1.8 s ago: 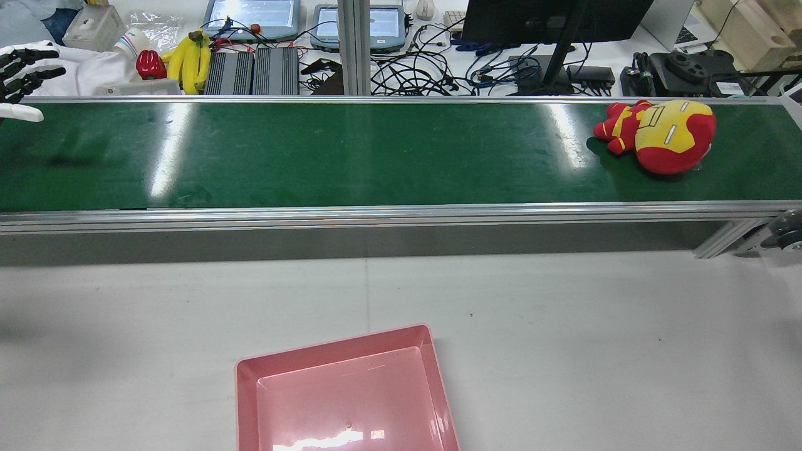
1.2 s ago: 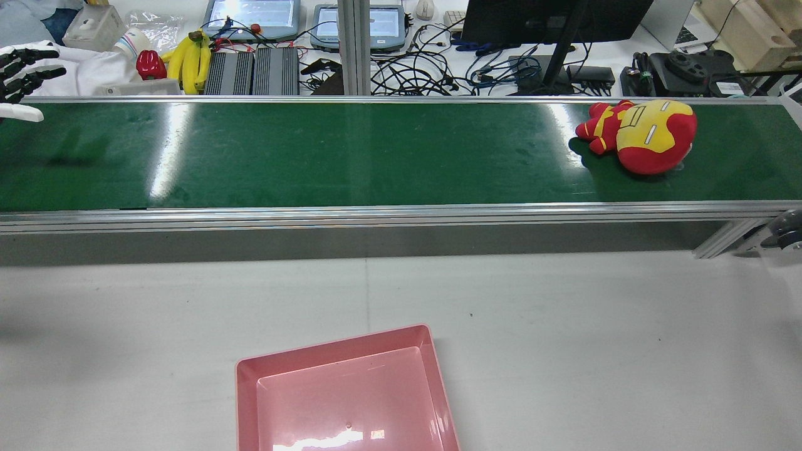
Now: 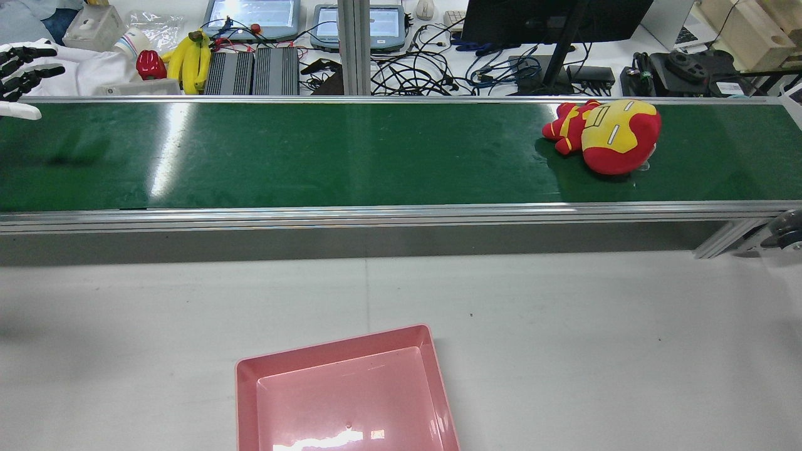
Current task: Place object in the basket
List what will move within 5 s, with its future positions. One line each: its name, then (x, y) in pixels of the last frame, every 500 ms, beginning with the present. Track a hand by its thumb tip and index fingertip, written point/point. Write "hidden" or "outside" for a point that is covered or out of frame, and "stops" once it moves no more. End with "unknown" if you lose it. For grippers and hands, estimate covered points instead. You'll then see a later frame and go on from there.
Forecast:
red and yellow Iron Man plush: (608, 134) (593, 134) (580, 134) (565, 134) (551, 134) (536, 134) (521, 134) (506, 134) (491, 134) (477, 134) (462, 134)

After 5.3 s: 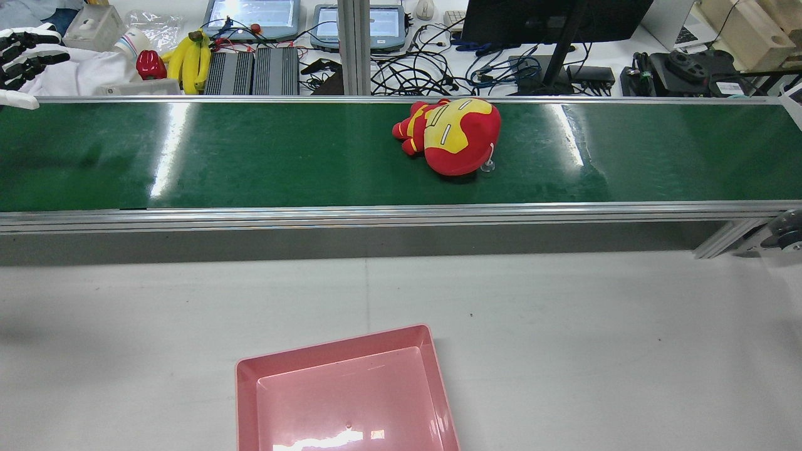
red and yellow Iron Man plush: (452, 134) (436, 134) (421, 134) (406, 134) (390, 134) (374, 135) (357, 135) (342, 135) (325, 135) (309, 135) (293, 135)
left five-fingered robot hand: (38, 105)/(60, 40) (38, 105)/(60, 39) (37, 104)/(59, 38) (38, 109)/(62, 40) (41, 122)/(62, 41) (41, 116)/(61, 37) stops

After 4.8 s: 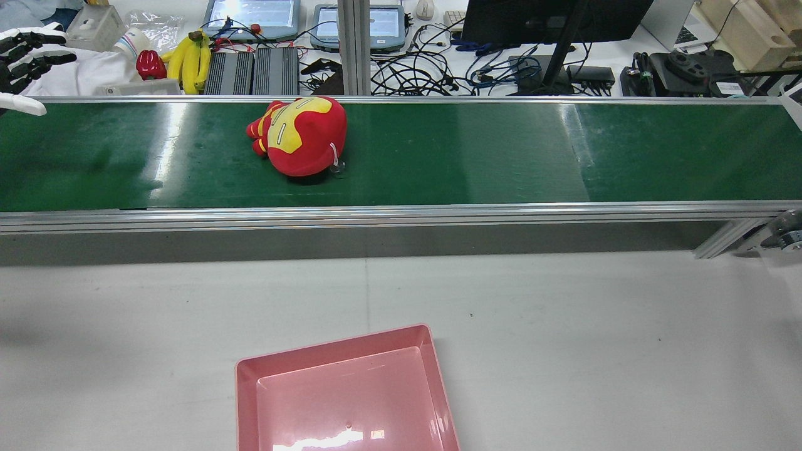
red and yellow Iron Man plush: (301, 135) (284, 135) (268, 135) (252, 135) (236, 135) (220, 135) (203, 135) (187, 135) (171, 135) (157, 136) (147, 140)
left five-fingered robot hand: (45, 111)/(65, 40) (46, 113)/(66, 42) (47, 114)/(67, 43) (54, 114)/(73, 43) (68, 112)/(86, 42) (83, 114)/(102, 33) (95, 123)/(116, 32) (111, 140)/(134, 46) (130, 158)/(155, 68) (144, 168)/(167, 84) (153, 170)/(172, 89)

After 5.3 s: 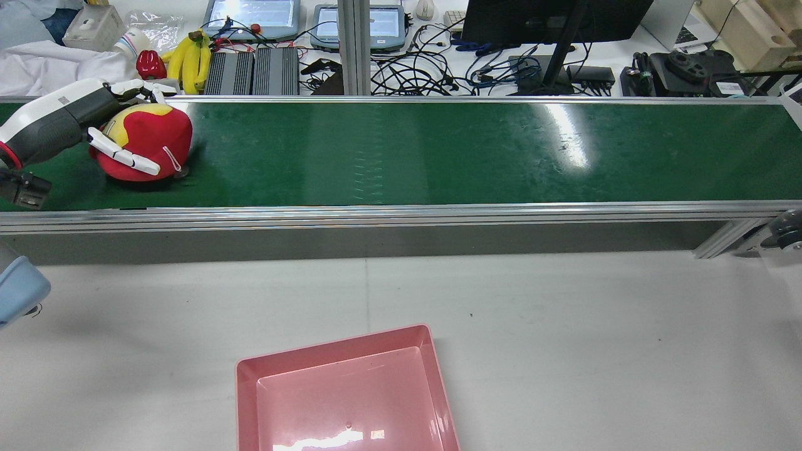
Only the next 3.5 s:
red and yellow Iron Man plush: (142, 142) (131, 129) (143, 153) (203, 258) (266, 368) (310, 444) (307, 445) (301, 425)
left five-fingered robot hand: (158, 172)/(175, 91) (158, 149)/(165, 85) (168, 172)/(185, 104) (205, 274)/(251, 220) (243, 382)/(320, 342) (268, 450)/(374, 407) (262, 450)/(369, 377) (249, 450)/(351, 340)

